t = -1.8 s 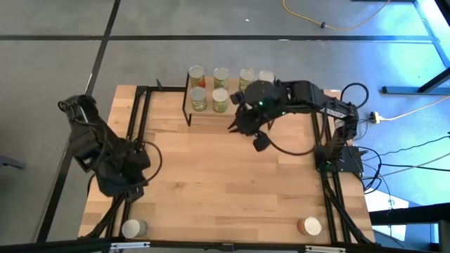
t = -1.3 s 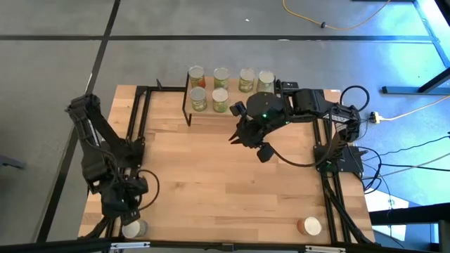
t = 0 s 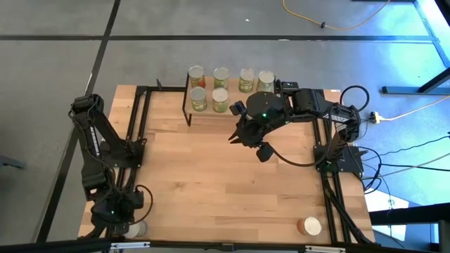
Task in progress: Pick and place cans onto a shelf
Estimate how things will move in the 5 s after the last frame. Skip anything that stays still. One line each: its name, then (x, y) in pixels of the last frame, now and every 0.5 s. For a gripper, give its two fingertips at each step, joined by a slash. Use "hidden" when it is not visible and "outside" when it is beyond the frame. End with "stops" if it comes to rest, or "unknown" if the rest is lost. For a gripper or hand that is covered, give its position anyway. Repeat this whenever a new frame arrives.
can with green and blue label: (134, 228) (134, 228) (136, 228) (136, 228) (135, 230) (149, 220) (172, 201) (194, 183) (203, 180) (209, 179) (209, 179)
robot's left gripper: (134, 222)/(134, 222) (136, 219)/(136, 222) (135, 218)/(134, 222) (135, 217)/(134, 220) (136, 220)/(136, 223) (144, 216)/(144, 216) (168, 200)/(168, 200) (192, 172)/(192, 172) (199, 170)/(199, 170) (205, 170)/(206, 172) (202, 169)/(203, 170)
robot's right gripper: (231, 143)/(229, 140) (231, 143)/(229, 140) (231, 143)/(229, 140) (231, 143)/(229, 140) (231, 143)/(229, 140) (234, 141)/(232, 138) (244, 136)/(242, 133) (251, 135)/(250, 132) stops

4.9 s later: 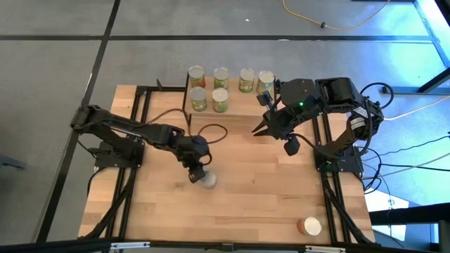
robot's left gripper: (203, 172)/(204, 174) (187, 165)/(186, 167) (168, 155)/(167, 158) stops
robot's right gripper: (254, 136)/(252, 133) (249, 146)/(248, 143) (230, 152)/(228, 149) (221, 166)/(221, 166) (219, 170)/(218, 169) (217, 173)/(215, 172) (218, 185)/(214, 183) (216, 185)/(211, 183) (215, 185)/(211, 183) (211, 183)/(211, 183) (213, 179)/(212, 178)

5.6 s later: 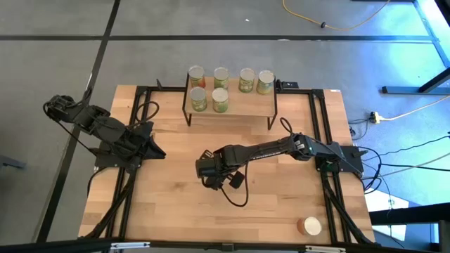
can with green and blue label: (211, 178) hidden hidden (240, 106) (243, 103) stops
robot's right gripper: (218, 172)/(217, 172) (220, 166)/(219, 166) (233, 143)/(233, 142) (243, 115)/(243, 114) (245, 102)/(245, 101) (246, 103)/(246, 102) (246, 103)/(245, 101) (247, 106)/(246, 102) (263, 132)/(261, 128) (298, 172)/(296, 168) (319, 192)/(318, 188)

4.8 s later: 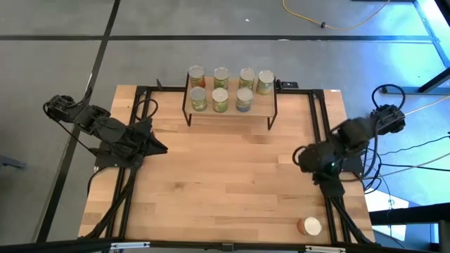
can with orange-red label: (309, 226) (309, 226) (309, 226) (309, 226) (309, 226) (307, 227) (300, 218) (295, 209) (283, 197) (271, 185) (259, 173)
robot's right gripper: (314, 185)/(313, 181) (314, 206)/(313, 202) (314, 217)/(312, 214) (312, 218)/(310, 215) (310, 219)/(308, 216) (307, 216)/(307, 216) (301, 208)/(301, 208) (299, 204)/(299, 204) (277, 180)/(277, 180) (262, 164)/(262, 164) (259, 165)/(259, 165)

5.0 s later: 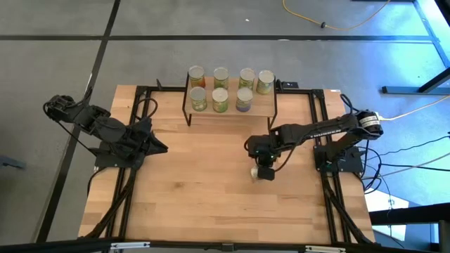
robot's left gripper: (168, 149)/(168, 151) (168, 149)/(168, 151) (177, 152)/(176, 154) (221, 164)/(221, 167) (241, 172)/(241, 175) (238, 172)/(238, 175) (231, 168)/(231, 170) stops
robot's right gripper: (259, 165)/(259, 165) (259, 166)/(260, 163) (255, 158)/(254, 154) (274, 149)/(273, 145) (281, 145)/(280, 142) (281, 162)/(280, 159) (267, 166)/(266, 163) (263, 166)/(264, 163) stops

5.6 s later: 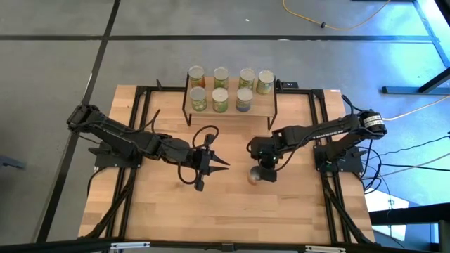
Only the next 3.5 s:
can with orange-red label: (257, 175) (259, 179) (265, 188) (268, 198) stops
robot's left gripper: (230, 165)/(229, 168) (230, 164)/(229, 167) (229, 166)/(228, 169) (229, 166)/(228, 169) (229, 167)/(228, 169) (225, 178)/(224, 181) stops
robot's right gripper: (261, 169)/(261, 166) (260, 164)/(260, 164) (259, 164)/(259, 164) (267, 167)/(267, 167) (275, 187)/(274, 182) (267, 190)/(267, 185) stops

